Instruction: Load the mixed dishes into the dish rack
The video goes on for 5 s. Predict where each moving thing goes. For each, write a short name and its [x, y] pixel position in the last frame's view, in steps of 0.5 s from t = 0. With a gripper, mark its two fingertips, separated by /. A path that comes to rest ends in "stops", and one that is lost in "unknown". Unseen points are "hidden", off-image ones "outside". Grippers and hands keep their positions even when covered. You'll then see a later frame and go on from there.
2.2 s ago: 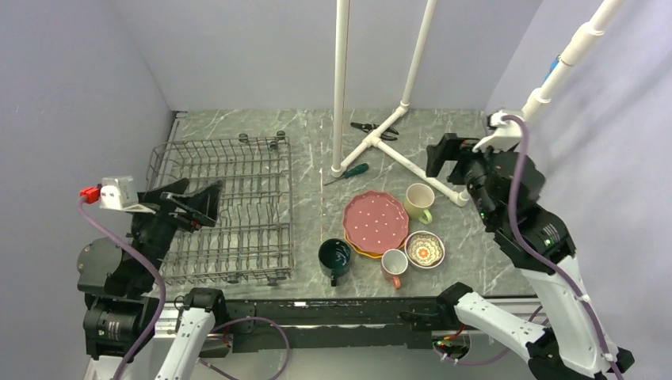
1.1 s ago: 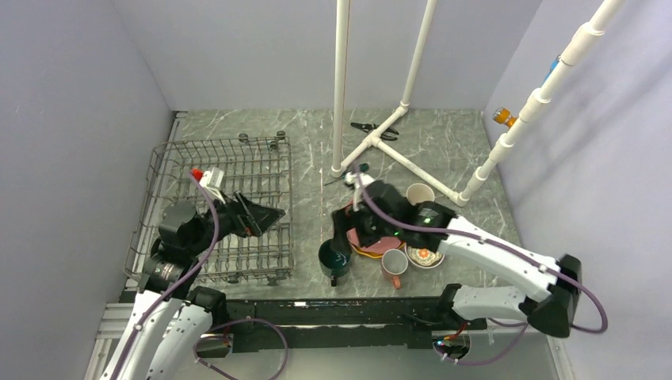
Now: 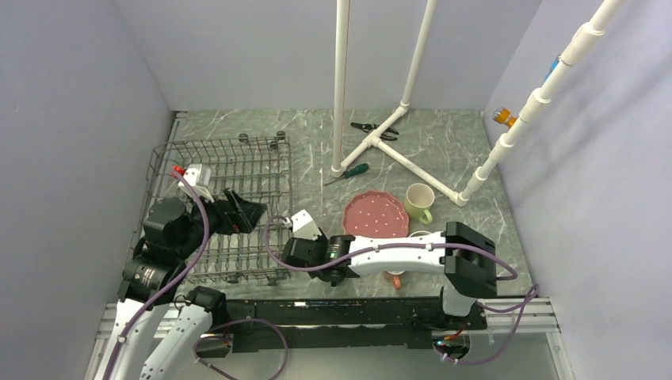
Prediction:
dark green mug: [335, 257] [335, 257] [334, 248] [333, 214] [334, 179] [330, 175] [327, 173] [323, 175] [300, 179] [270, 182] hidden
robot's left gripper: [239, 202]/[265, 204] [242, 204]/[267, 204] [240, 205]/[265, 203] [267, 204]/[283, 206] [295, 198]/[296, 206] [319, 193]/[317, 199] [330, 195]/[331, 197] [329, 198]/[329, 199] [311, 202]/[313, 202] [254, 205]/[257, 205] [210, 178]/[213, 177]
robot's right gripper: [313, 262]/[324, 254] [317, 260]/[320, 258] [312, 250]/[315, 248] [321, 210]/[324, 208] [330, 177]/[331, 176] [326, 171]/[326, 170] [324, 171]/[325, 170] [324, 176]/[324, 174] [330, 192]/[340, 181] [341, 203]/[358, 192] [340, 205]/[360, 193]

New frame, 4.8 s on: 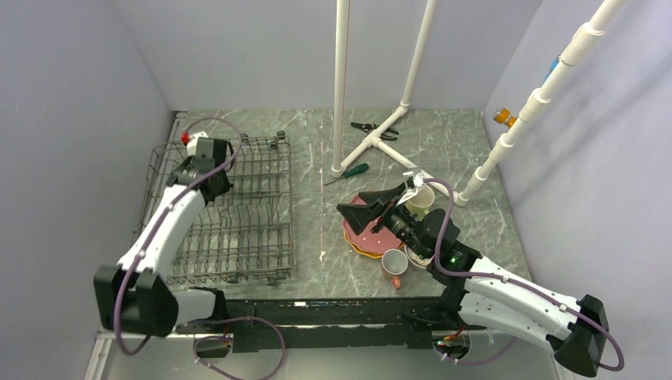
robot's left gripper: [215, 190]/[218, 188] [193, 184]/[195, 182] [198, 180]/[200, 178] [199, 176]/[201, 173] [191, 179]/[208, 157] [182, 154]/[203, 130] [280, 133]/[302, 142] [293, 134]/[315, 152] [284, 138]/[309, 149] stops
robot's right gripper: [338, 205]/[358, 194] [350, 201]/[372, 188] [353, 201]/[377, 189] [355, 200]/[380, 189] [356, 204]/[379, 194] [333, 206]/[361, 203] [320, 220]/[351, 215] [364, 243]/[395, 239] [379, 259]/[398, 256] [381, 262]/[384, 261] [372, 260]/[374, 260]

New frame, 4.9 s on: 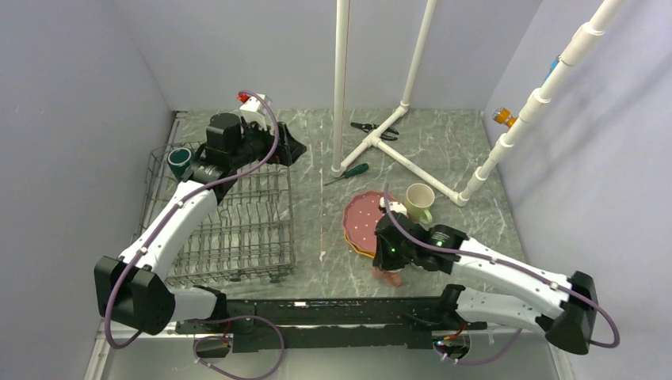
small salmon pink mug: [385, 268] [359, 219] [366, 161] [356, 156] [353, 156] [351, 156] [337, 148] hidden hidden hidden hidden
robot's left gripper: [282, 142]/[306, 147] [293, 137]/[313, 145] [328, 154]/[335, 159] [342, 161]/[343, 162] [350, 170]/[350, 170] [351, 171]/[351, 171] [340, 166]/[341, 166] [254, 156]/[256, 156] [251, 169]/[253, 169] [238, 171]/[240, 170] [230, 172]/[232, 171]
robot's right gripper: [375, 263]/[377, 263] [361, 210]/[362, 210] [375, 155]/[375, 155] [365, 147]/[365, 148] [362, 144]/[362, 145] [359, 147]/[359, 148] [373, 153]/[376, 174] [389, 176]/[404, 190] [396, 184]/[414, 192] [411, 186]/[432, 192] [415, 189]/[437, 194]

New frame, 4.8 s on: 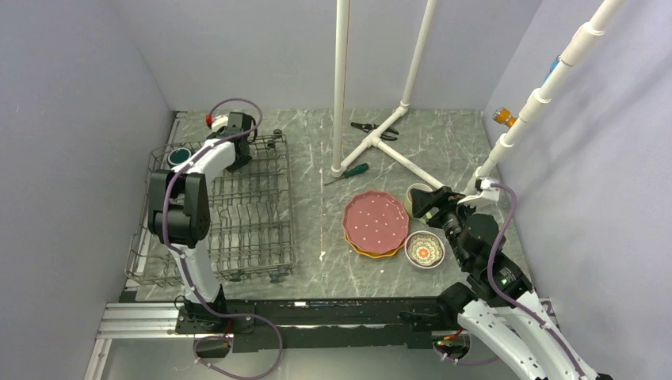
robot's left gripper: [234, 167]/[236, 166] [229, 170]/[230, 169] [225, 170]/[226, 168] [216, 177]/[233, 164] [211, 161]/[233, 141] [246, 153]/[270, 149] [278, 145]/[299, 154] [280, 145]/[300, 154] [280, 145]/[300, 154] stops
robot's right gripper: [413, 189]/[434, 194] [414, 189]/[436, 195] [412, 189]/[434, 195] [411, 188]/[433, 195] [403, 189]/[424, 197] [392, 208]/[416, 218] [395, 189]/[429, 191] [394, 190]/[420, 190] [402, 193]/[414, 195] [407, 195]/[410, 196] [418, 187]/[422, 188]

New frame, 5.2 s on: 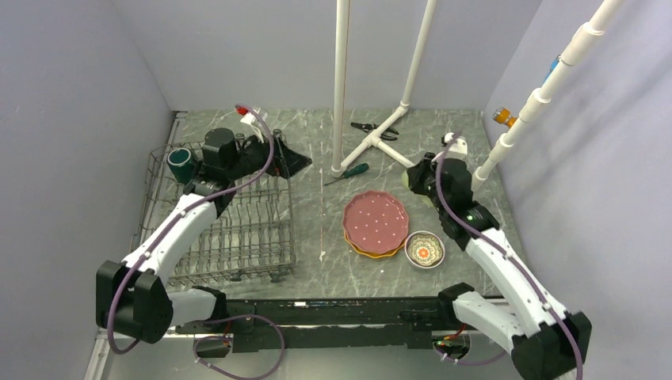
light green mug: [420, 183] [359, 178] [350, 164] [325, 163] [324, 160] [290, 145] hidden hidden hidden hidden [244, 161]
robot's left gripper: [294, 153]/[311, 160] [328, 168]/[333, 180] [319, 162]/[327, 180] [334, 175]/[335, 187] [334, 180]/[334, 182] [314, 165]/[316, 166] [243, 161]/[246, 160] [246, 168]/[249, 167] [248, 174]/[251, 173] [246, 176]/[252, 174] [237, 166]/[260, 155]
robot's right gripper: [408, 170]/[412, 171] [359, 163]/[359, 165] [354, 149]/[354, 150] [330, 151]/[329, 152] [330, 148]/[329, 149] [349, 154]/[353, 163] [380, 174]/[393, 184] [397, 176]/[413, 186] [398, 177]/[415, 187] [394, 180]/[410, 190] [389, 185]/[405, 194]

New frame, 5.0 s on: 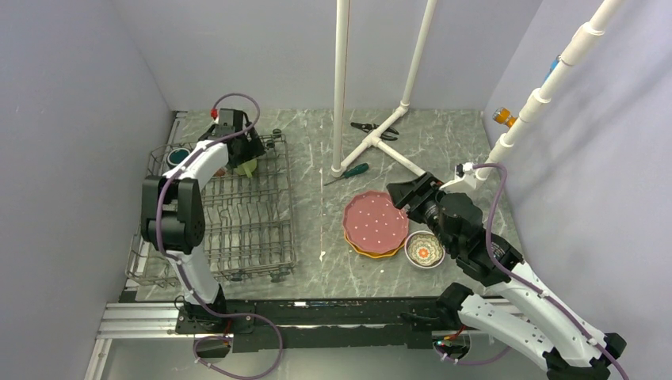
robot's left gripper: [237, 165]/[260, 154] [226, 145]/[251, 133] [256, 134]/[279, 130] [294, 142]/[313, 145] [302, 148]/[323, 154] stops
robot's right gripper: [389, 185]/[405, 194] [380, 195]/[402, 203] [382, 213]/[403, 217] [406, 232]/[417, 237] [412, 239]/[419, 243] [409, 238]/[416, 242] [411, 239]/[418, 242] [410, 242]/[416, 245] [412, 243]/[416, 245] [419, 241]/[422, 243] [421, 239]/[422, 239]

